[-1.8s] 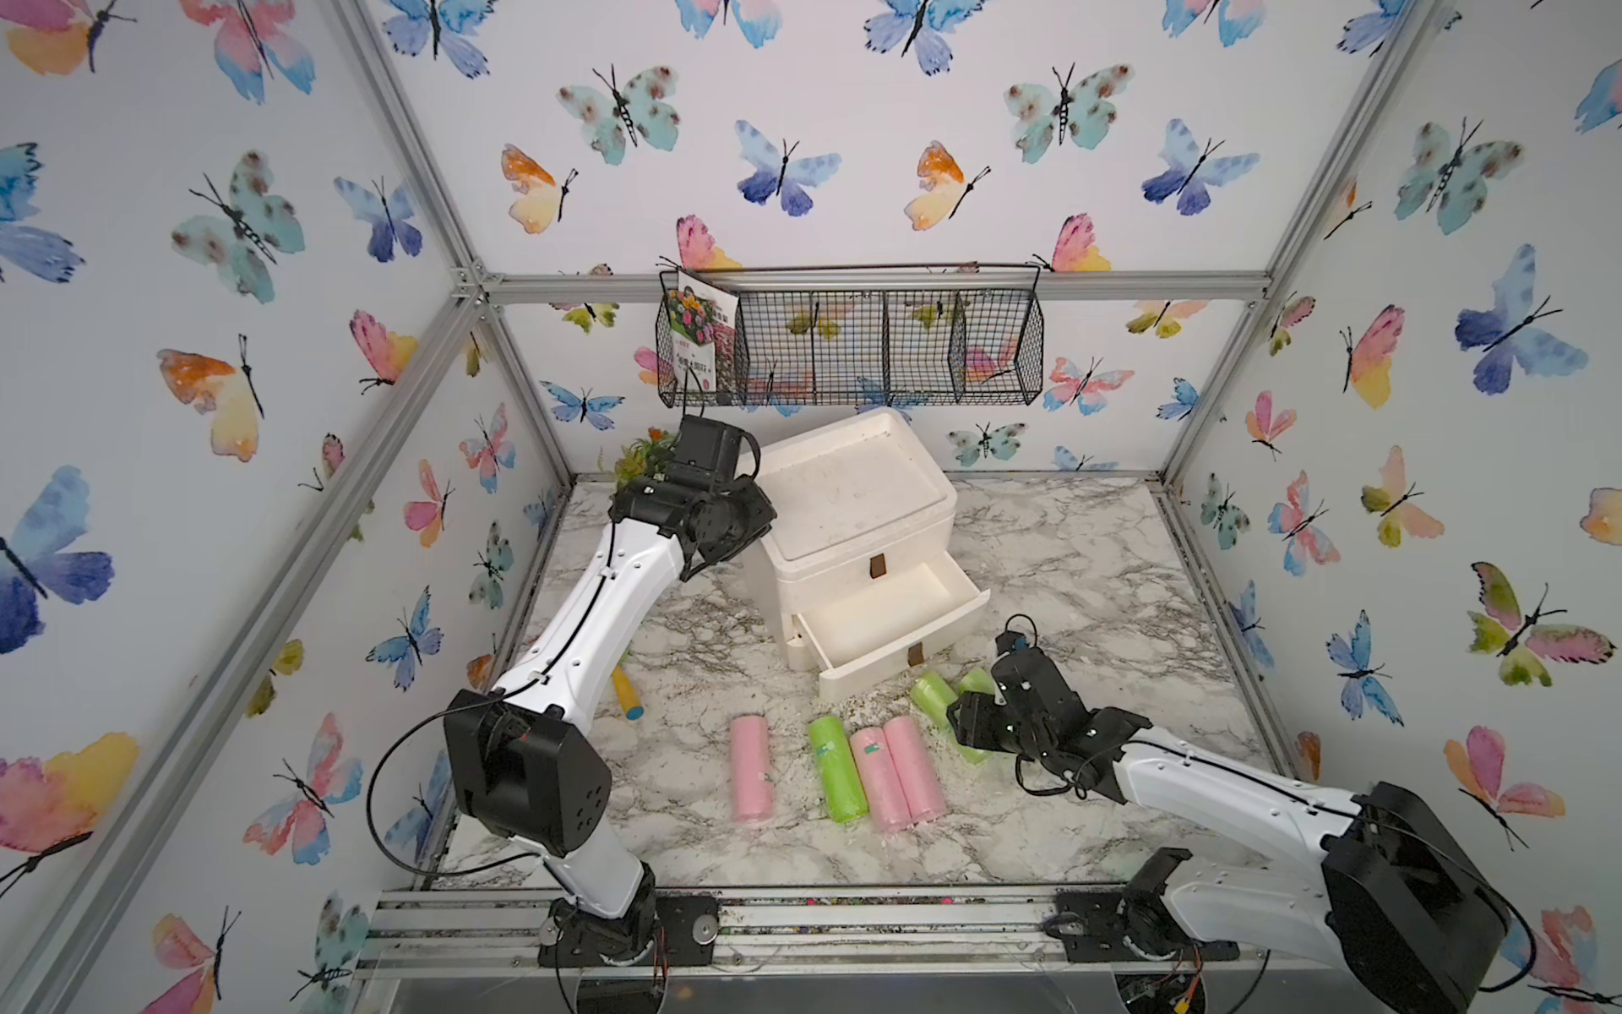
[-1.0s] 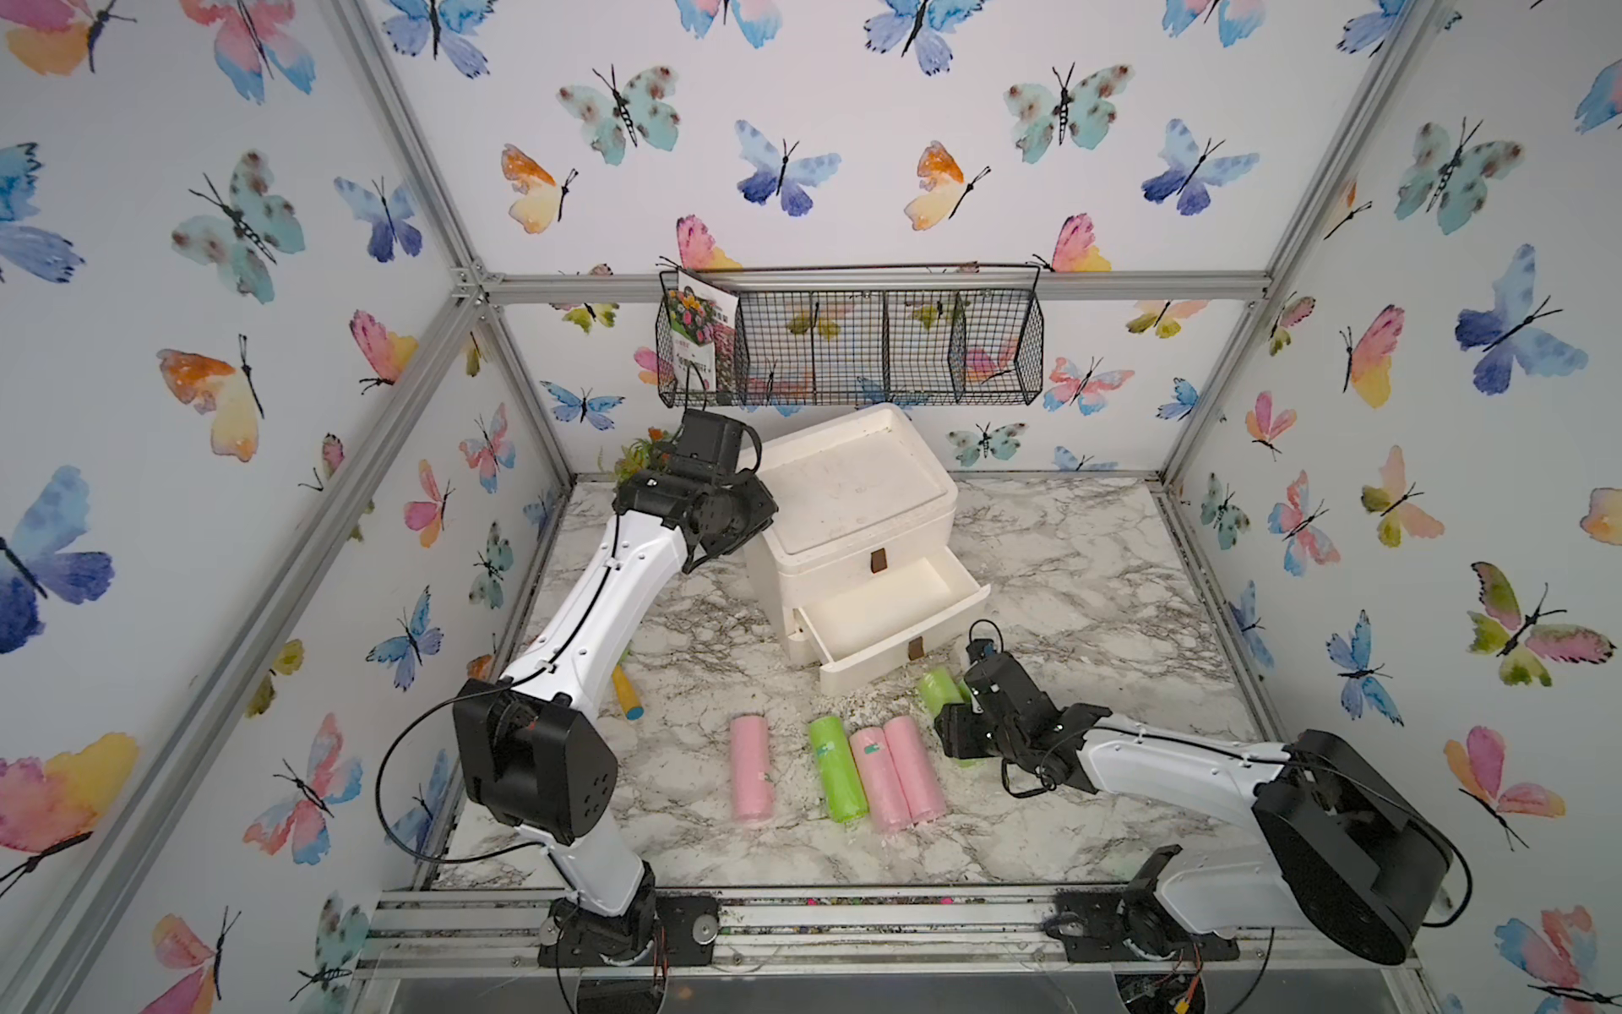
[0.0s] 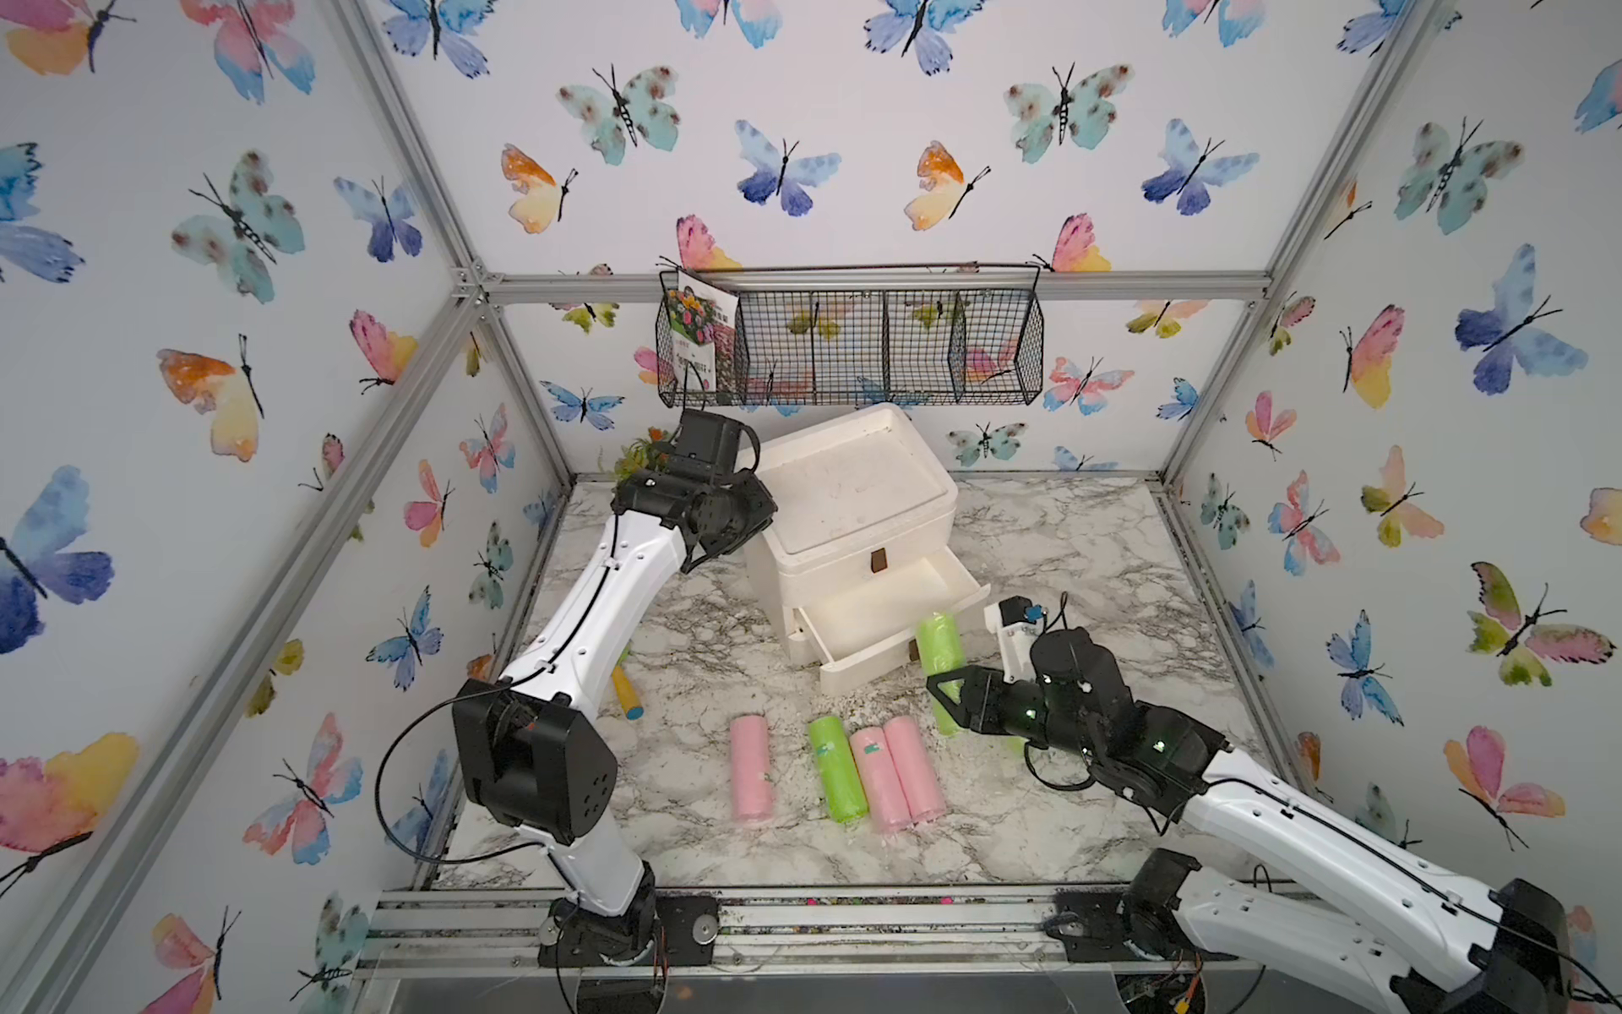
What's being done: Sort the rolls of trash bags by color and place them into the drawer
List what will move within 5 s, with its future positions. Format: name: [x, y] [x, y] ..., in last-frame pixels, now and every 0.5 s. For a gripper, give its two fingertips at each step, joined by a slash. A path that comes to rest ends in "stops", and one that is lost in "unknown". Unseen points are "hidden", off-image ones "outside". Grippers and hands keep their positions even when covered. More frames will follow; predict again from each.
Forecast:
light green trash bag roll: [943, 672] [938, 617] [928, 607] [902, 597] [862, 588] stops
light green trash bag roll: hidden [999, 712] [999, 712] [999, 712] [999, 713] [1003, 719] [998, 721] [991, 723] [983, 725] [971, 663] [966, 600]
right gripper: [925, 682]/[963, 674] [919, 613]/[960, 615] [912, 597]/[943, 609] [906, 584]/[937, 596] [912, 597]/[952, 596] [948, 704]/[984, 697] [958, 729]/[994, 720] [962, 733]/[997, 724] [966, 738]/[1001, 728] [949, 667]/[992, 657] [945, 591]/[986, 595]

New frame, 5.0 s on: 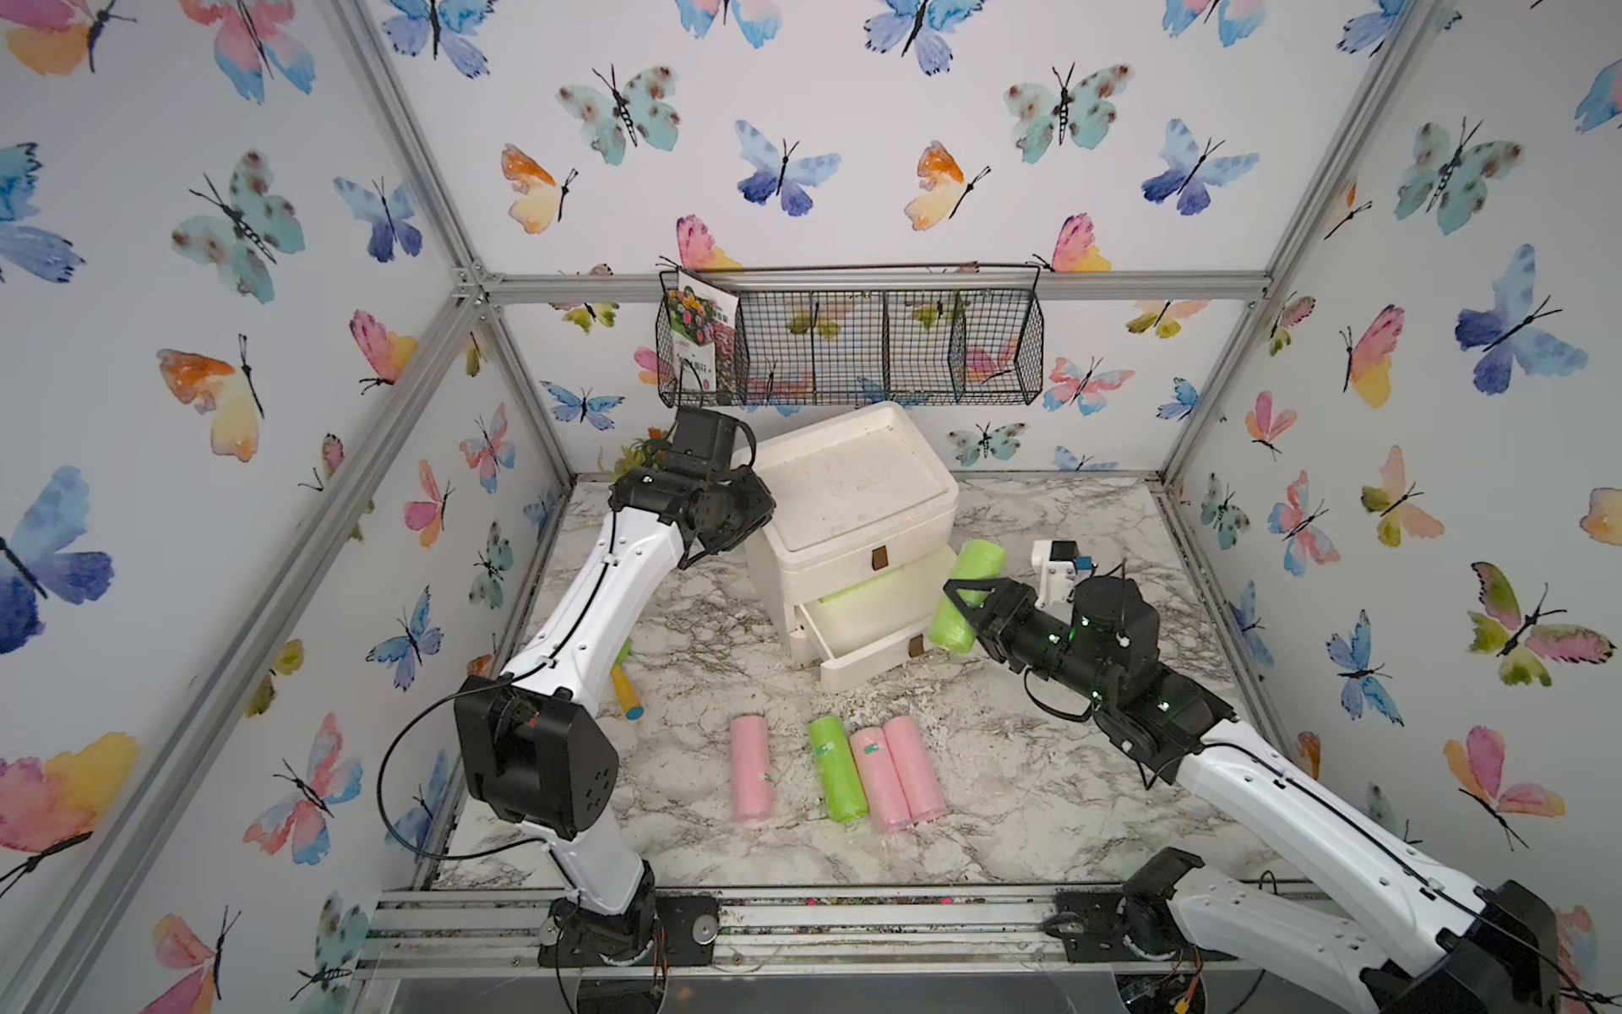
light green trash bag roll: [966, 596] [942, 594] [908, 588] [885, 597] [881, 608] stops
bright green trash bag roll: [836, 768] [836, 768] [836, 768] [836, 768] [836, 768] [836, 768] [833, 768] [826, 768] [808, 738] [865, 661] [924, 589]
right gripper: [945, 586]/[986, 591] [924, 582]/[959, 592] [900, 574]/[928, 590] [889, 567]/[916, 583] [838, 645]/[873, 650] [812, 740]/[853, 737] [809, 778]/[852, 771] [805, 783]/[848, 776] [789, 747]/[832, 735] [849, 660]/[889, 655] [908, 575]/[943, 588]

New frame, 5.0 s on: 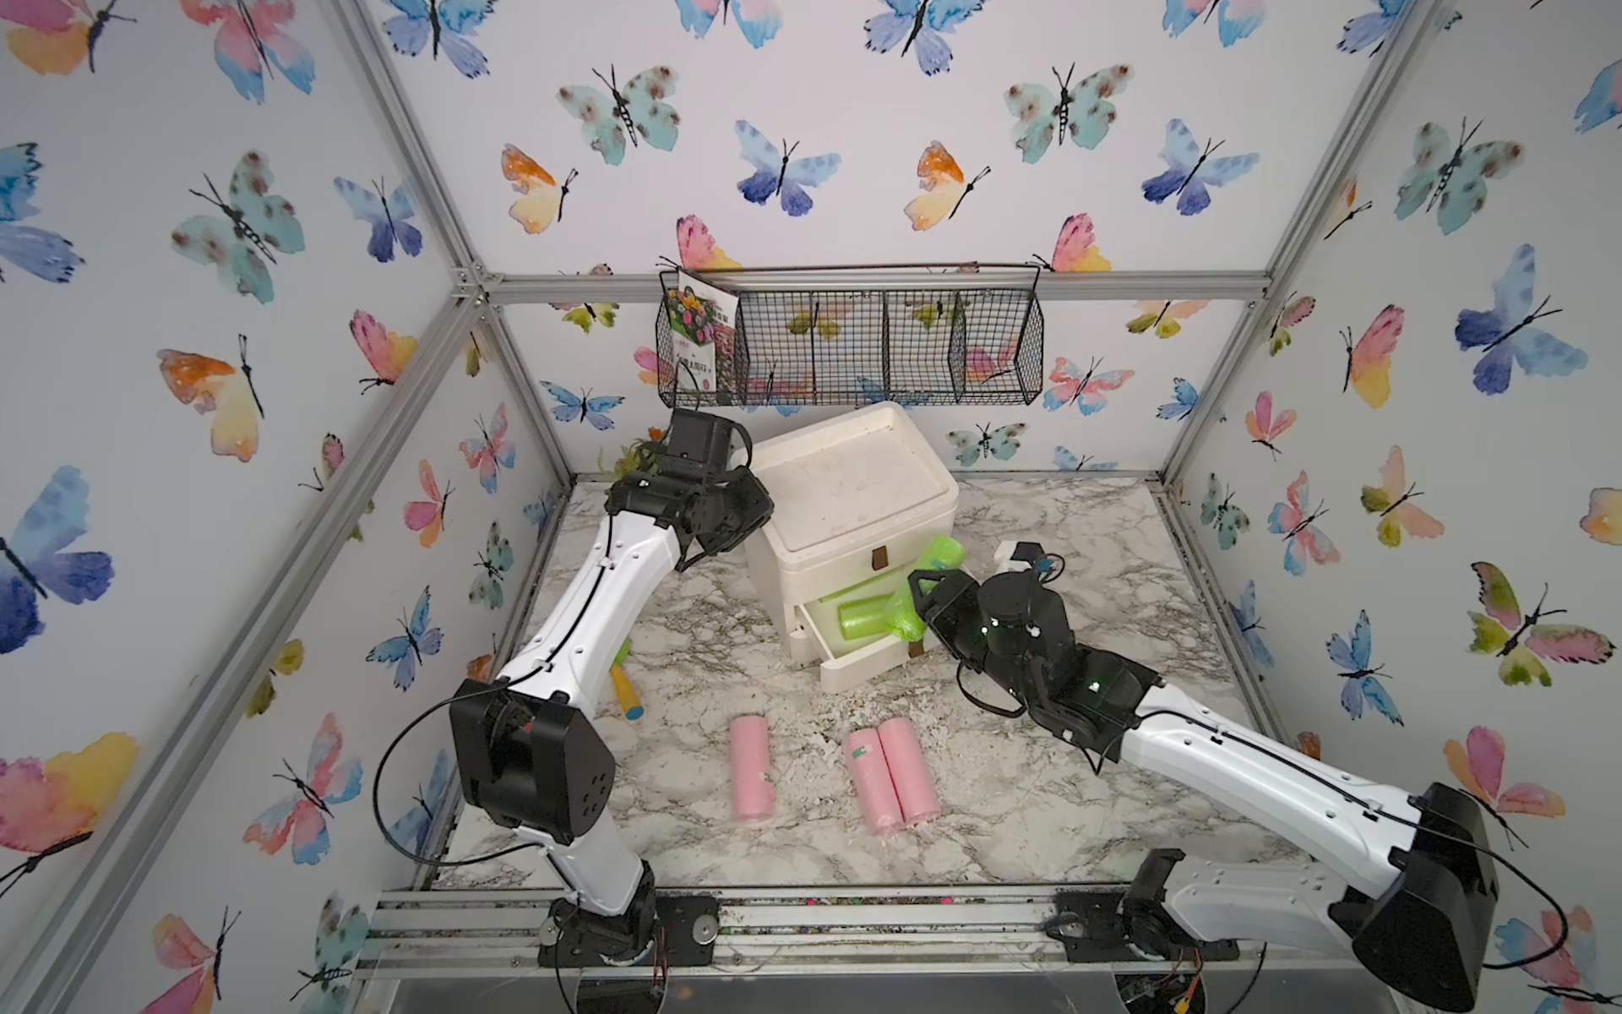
bright green trash bag roll: [928, 588] [877, 596] [876, 596] [875, 596] [874, 596] [874, 594] [872, 589] hidden hidden hidden hidden
white middle drawer: [887, 611] [887, 611] [885, 611] [883, 611] [882, 611] [880, 607] [877, 602] [864, 583] [852, 565] stops
right gripper: [910, 575]/[945, 588] [890, 575]/[917, 591] [901, 604]/[923, 608] [913, 632]/[928, 625] [921, 654]/[931, 639] [916, 648]/[926, 633] [907, 642]/[917, 627] [879, 605]/[892, 588] [857, 573]/[871, 556] [871, 600]/[883, 586] [877, 625]/[887, 610]

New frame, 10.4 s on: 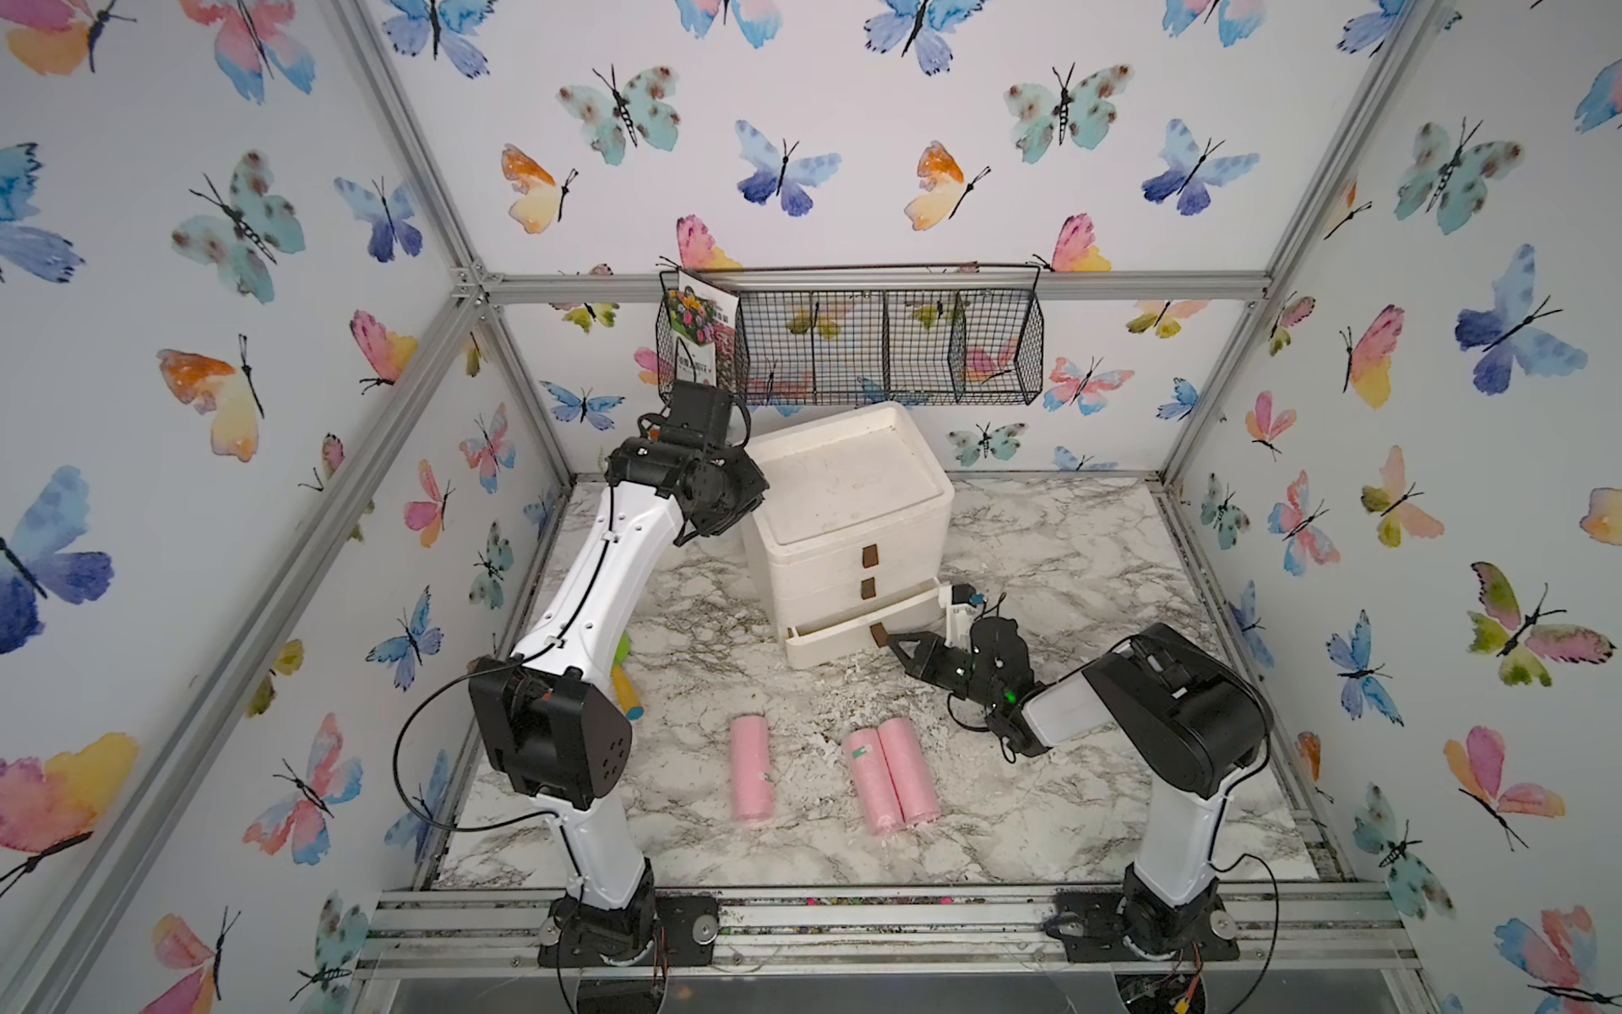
white middle drawer: [849, 555] [852, 555] [875, 555] stops
white bottom drawer: [859, 603] [877, 635] [896, 643] [905, 641] [905, 641] [905, 641] [903, 642] [894, 647] stops
white drawer cabinet: [844, 525] [847, 524] [873, 522] stops
left gripper: [765, 494]/[753, 469] [768, 493]/[755, 468] [785, 487]/[772, 462] [796, 482]/[783, 456] [807, 467]/[794, 443] [816, 458]/[804, 434] [816, 474]/[805, 448] stops
right gripper: [887, 641]/[892, 634] [902, 680]/[907, 673] [916, 706]/[924, 698] [923, 718]/[936, 708] [916, 730]/[932, 718] [910, 741]/[931, 728] [912, 743]/[933, 731] [912, 746]/[933, 733] [910, 748]/[933, 733] [890, 768]/[925, 757] [892, 772]/[928, 763]

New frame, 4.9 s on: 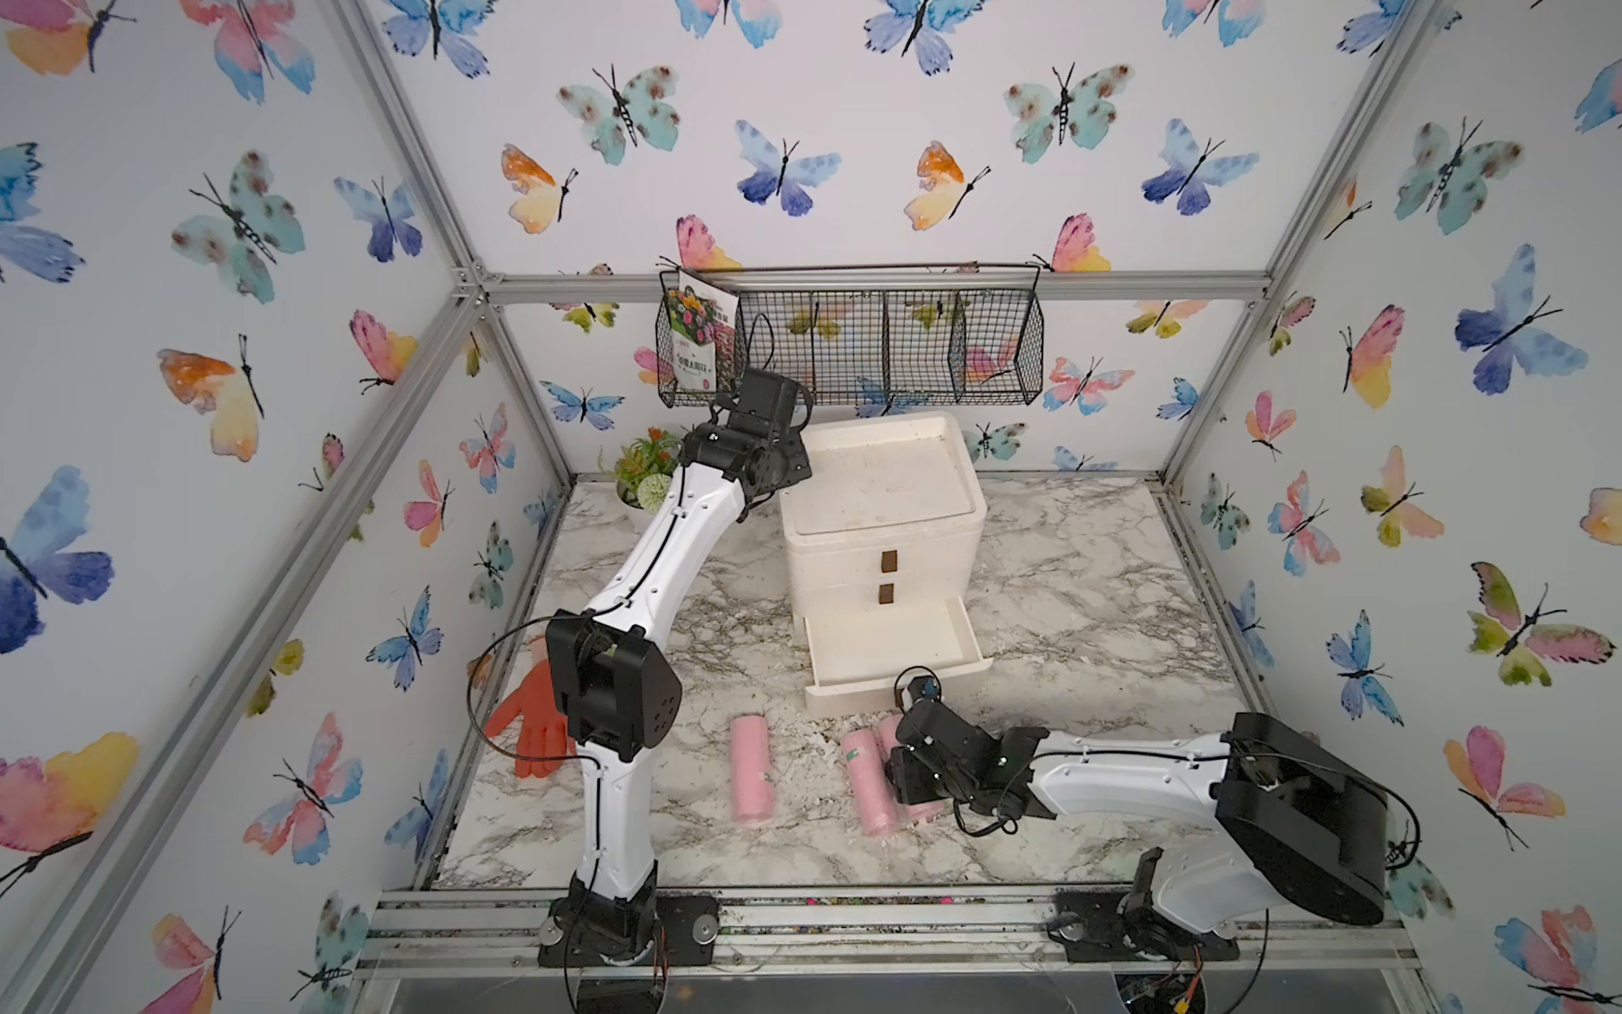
pink trash bag roll: [907, 768] [920, 758] [930, 706] [930, 661] [915, 622] [915, 632] stops
pink trash bag roll with label: [867, 781] [872, 778] [872, 778] [872, 778] [872, 778] [872, 778] [872, 778] [875, 778] [894, 750] [926, 682] [922, 654]
right gripper: [890, 776]/[925, 766] [900, 755]/[938, 750] [911, 696]/[950, 700] [916, 648]/[943, 666] [903, 610]/[923, 628] [869, 649]/[907, 640] [849, 749]/[889, 741] [851, 786]/[891, 776] [873, 751]/[912, 744] [903, 660]/[941, 664] [900, 634]/[925, 651]

